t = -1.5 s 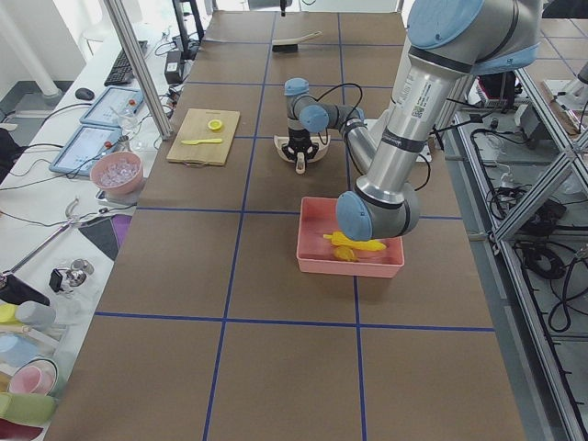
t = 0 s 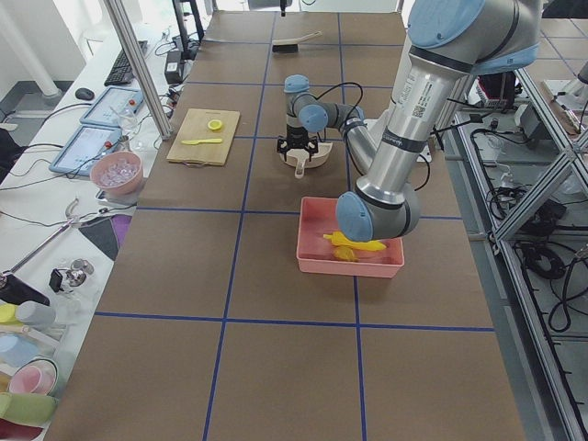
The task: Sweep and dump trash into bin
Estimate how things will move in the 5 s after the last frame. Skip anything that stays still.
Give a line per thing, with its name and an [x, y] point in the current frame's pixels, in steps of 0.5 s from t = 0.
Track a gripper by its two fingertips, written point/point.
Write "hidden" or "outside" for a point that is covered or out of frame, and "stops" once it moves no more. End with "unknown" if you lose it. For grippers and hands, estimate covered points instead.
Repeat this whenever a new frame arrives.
robot's left gripper: [287, 160]/[309, 161] [271, 153]/[294, 150] [243, 162]/[262, 152] [230, 202]/[246, 185] [251, 255]/[259, 230] [271, 295]/[271, 264] [271, 318]/[271, 285] [268, 321]/[269, 289] [265, 320]/[266, 287] [252, 316]/[254, 284] [251, 317]/[254, 284]

